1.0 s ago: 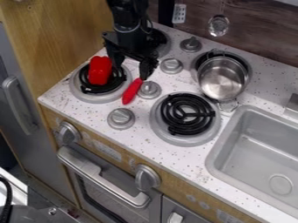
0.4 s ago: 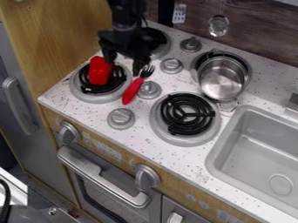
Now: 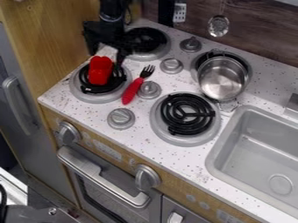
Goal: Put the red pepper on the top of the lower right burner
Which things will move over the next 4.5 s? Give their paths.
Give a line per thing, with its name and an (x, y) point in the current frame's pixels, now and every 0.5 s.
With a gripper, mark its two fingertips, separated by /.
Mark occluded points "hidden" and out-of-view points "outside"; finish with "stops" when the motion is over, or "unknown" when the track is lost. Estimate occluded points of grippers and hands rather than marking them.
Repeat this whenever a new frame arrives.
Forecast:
red bell pepper: (100, 70) (99, 70) (101, 71) (120, 68) (141, 80) (162, 96) (183, 113) (195, 119) (197, 118) (198, 117)
black robot gripper: (92, 54)/(119, 66) (85, 69)/(113, 77) (87, 80)/(113, 84) (104, 75)/(129, 83) (124, 87)/(149, 98) (144, 105)/(169, 115) (165, 122)/(189, 131) (176, 128)/(202, 138) (169, 108)/(198, 122) (163, 99)/(194, 114)

